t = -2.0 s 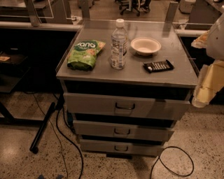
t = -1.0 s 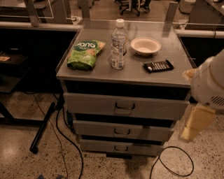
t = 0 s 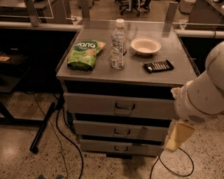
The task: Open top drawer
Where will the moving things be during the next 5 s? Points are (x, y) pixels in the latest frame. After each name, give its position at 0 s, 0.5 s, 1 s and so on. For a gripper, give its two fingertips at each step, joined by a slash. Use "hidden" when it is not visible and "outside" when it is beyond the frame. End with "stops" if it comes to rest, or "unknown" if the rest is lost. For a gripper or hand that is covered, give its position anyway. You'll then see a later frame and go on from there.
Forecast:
robot gripper with yellow fingers: (171, 91)/(169, 150) (164, 94)/(158, 147) (159, 95)/(153, 143) (155, 95)/(149, 140) (152, 94)/(146, 136) (150, 94)/(143, 134) (148, 94)/(141, 133) (147, 95)/(140, 134) (146, 96)/(139, 135) (149, 103)/(146, 149) (154, 111)/(154, 162)

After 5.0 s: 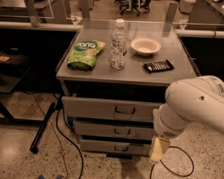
gray top drawer: (125, 103) (125, 103) (125, 103) (125, 103) (125, 103) (125, 103) (125, 103) (125, 103) (125, 103) (125, 104) (125, 108)
robot gripper with yellow fingers: (154, 111)/(154, 162) (153, 109)/(151, 158) (152, 109)/(148, 154) (154, 98)/(150, 139) (153, 101)/(147, 143) (149, 101)/(144, 143) (145, 100)/(140, 140) (142, 99)/(138, 138) (139, 98)/(136, 137) (138, 102)/(136, 142) (140, 108)/(141, 150)

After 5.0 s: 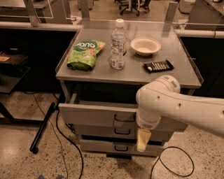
gray top drawer: (125, 108) (125, 112) (125, 113) (125, 113) (125, 113) (125, 113) (125, 113) (125, 117) (124, 123) stops
robot gripper with yellow fingers: (140, 108)/(141, 150) (151, 116)/(152, 167) (155, 118)/(157, 171) (154, 113)/(153, 162) (151, 112)/(150, 159) (148, 113)/(148, 158) (145, 117)/(147, 160) (149, 125)/(153, 172) (157, 132)/(161, 178) (157, 134)/(161, 178) (159, 137)/(165, 178)

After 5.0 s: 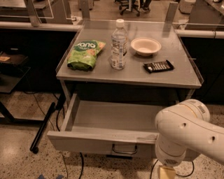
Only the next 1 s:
gray top drawer: (124, 124) (124, 129) (124, 134)
robot gripper with yellow fingers: (159, 137)/(165, 178) (168, 145)/(174, 178) (183, 157)/(192, 178)

